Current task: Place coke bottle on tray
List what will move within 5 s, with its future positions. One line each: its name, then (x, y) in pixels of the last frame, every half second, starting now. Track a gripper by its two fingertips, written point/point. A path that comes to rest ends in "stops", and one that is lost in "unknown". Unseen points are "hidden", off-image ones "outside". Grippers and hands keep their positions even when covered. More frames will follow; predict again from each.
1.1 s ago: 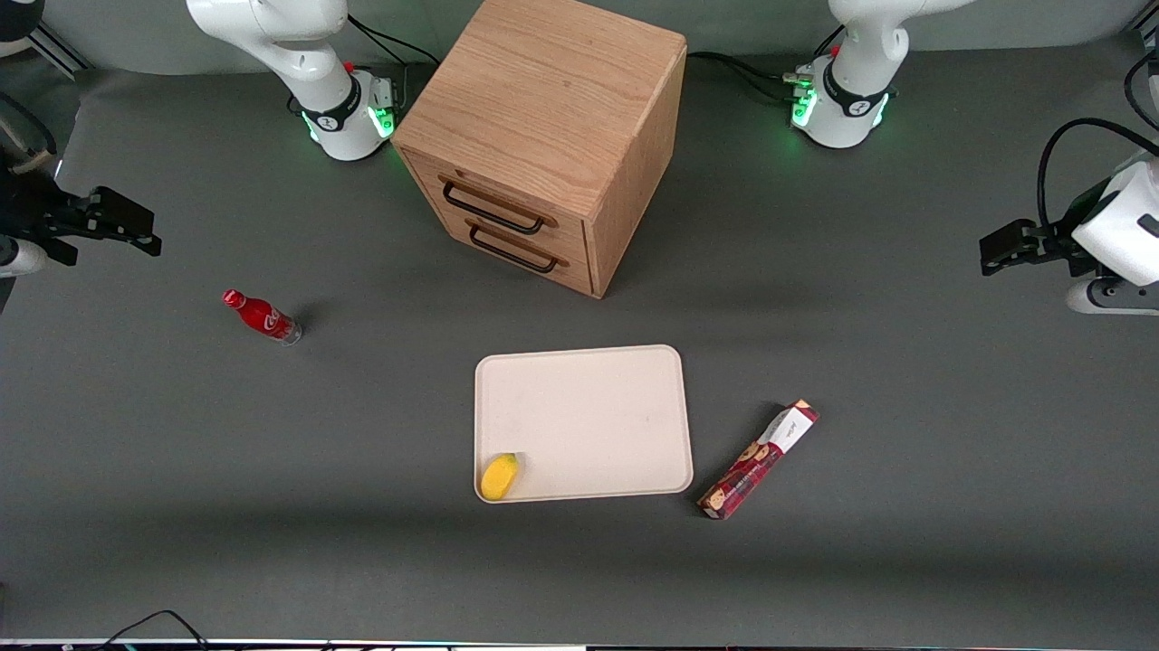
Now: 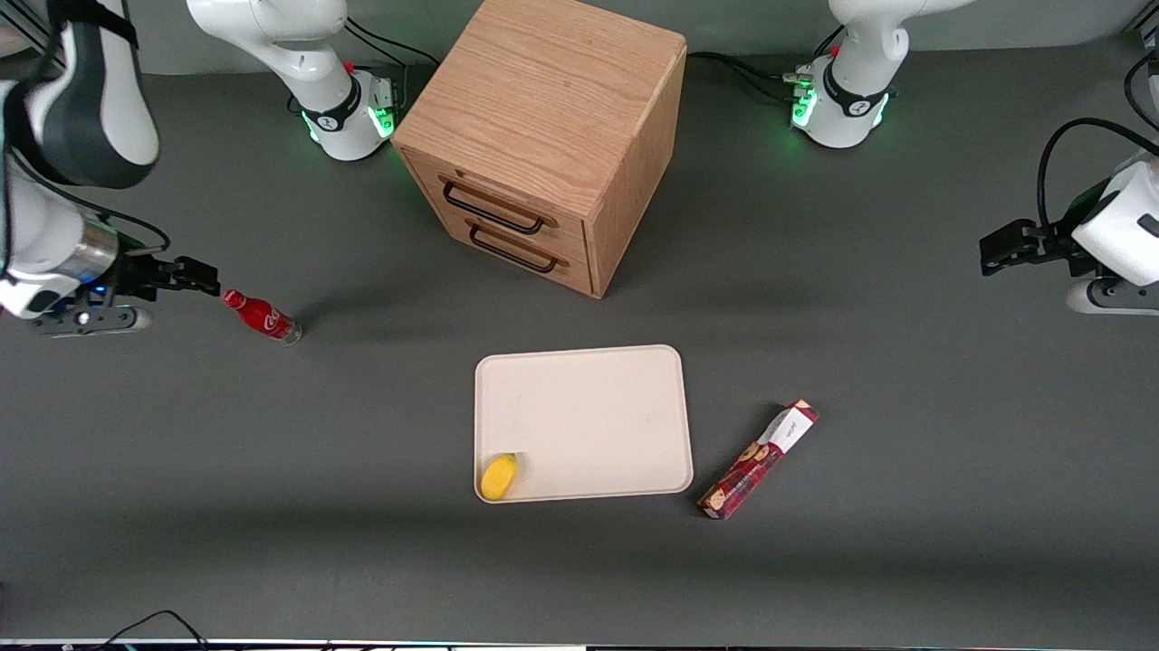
red coke bottle: (264, 316) (264, 316) (264, 316) (264, 316) (261, 316) (233, 312) (214, 308) (355, 330) (481, 366) (491, 374) (501, 382)
gripper: (158, 295)/(216, 290) (221, 298)/(269, 294) (225, 304)/(271, 300) (226, 314)/(263, 310) (239, 311)/(256, 309) (199, 308)/(217, 305) (145, 292)/(170, 286) (338, 324)/(361, 324) (481, 363)/(500, 368) (491, 379)/(508, 384) (443, 368)/(496, 384)

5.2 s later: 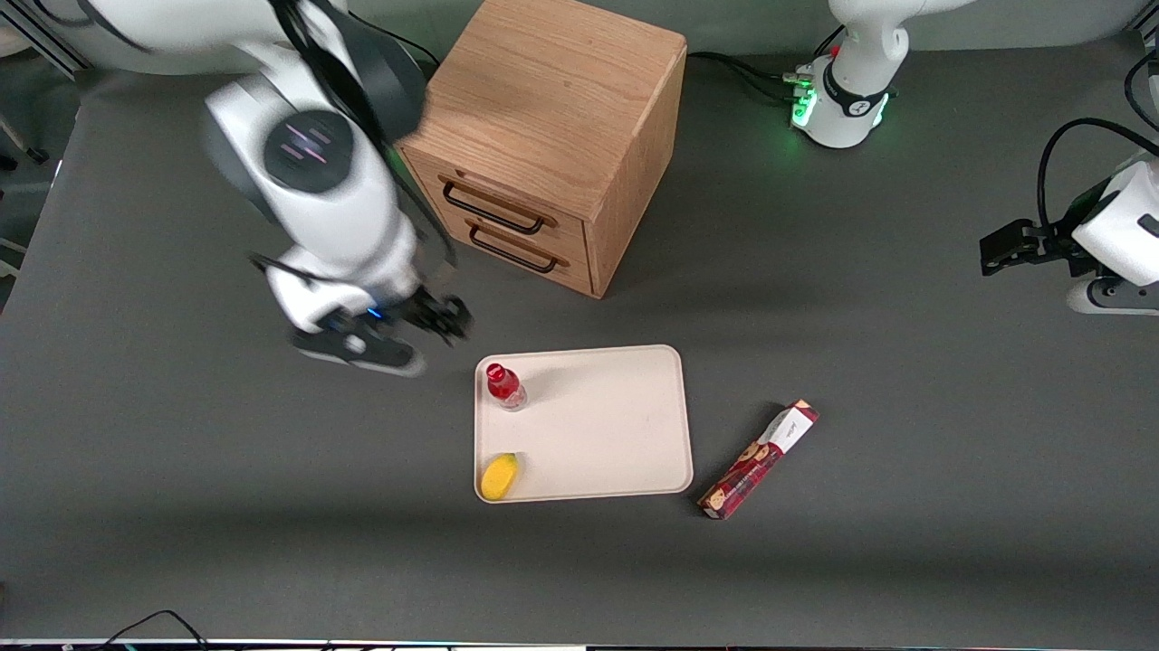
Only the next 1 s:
gripper: (383, 324)/(449, 337) (112, 240)/(189, 242) (156, 259)/(221, 259)

